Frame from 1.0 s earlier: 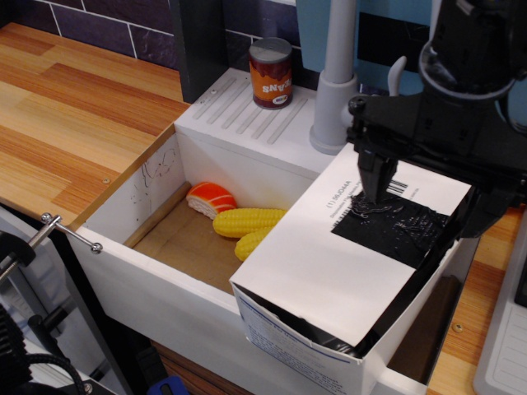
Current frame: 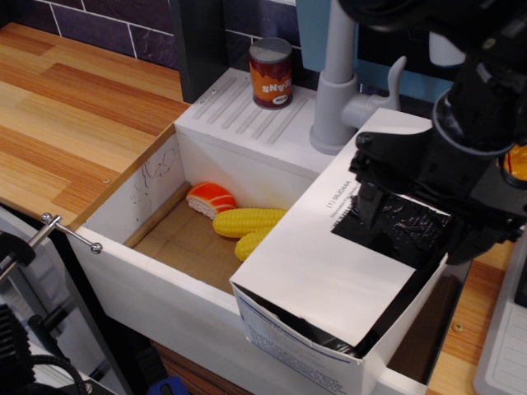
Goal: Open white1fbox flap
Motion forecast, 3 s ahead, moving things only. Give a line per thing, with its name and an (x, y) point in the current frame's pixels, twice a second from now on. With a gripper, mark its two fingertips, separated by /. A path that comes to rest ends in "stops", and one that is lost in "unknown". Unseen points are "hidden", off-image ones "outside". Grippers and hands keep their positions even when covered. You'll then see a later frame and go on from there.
white box flap with black tape: (361, 221) (361, 221) (361, 221) (357, 212) (338, 188) (308, 157) (290, 146)
black robot gripper: (367, 228)/(451, 263) (364, 224)/(443, 267) (358, 219)/(433, 267) (349, 197)/(416, 252) (312, 141)/(378, 202) (253, 83)/(312, 151) (224, 76)/(282, 151)

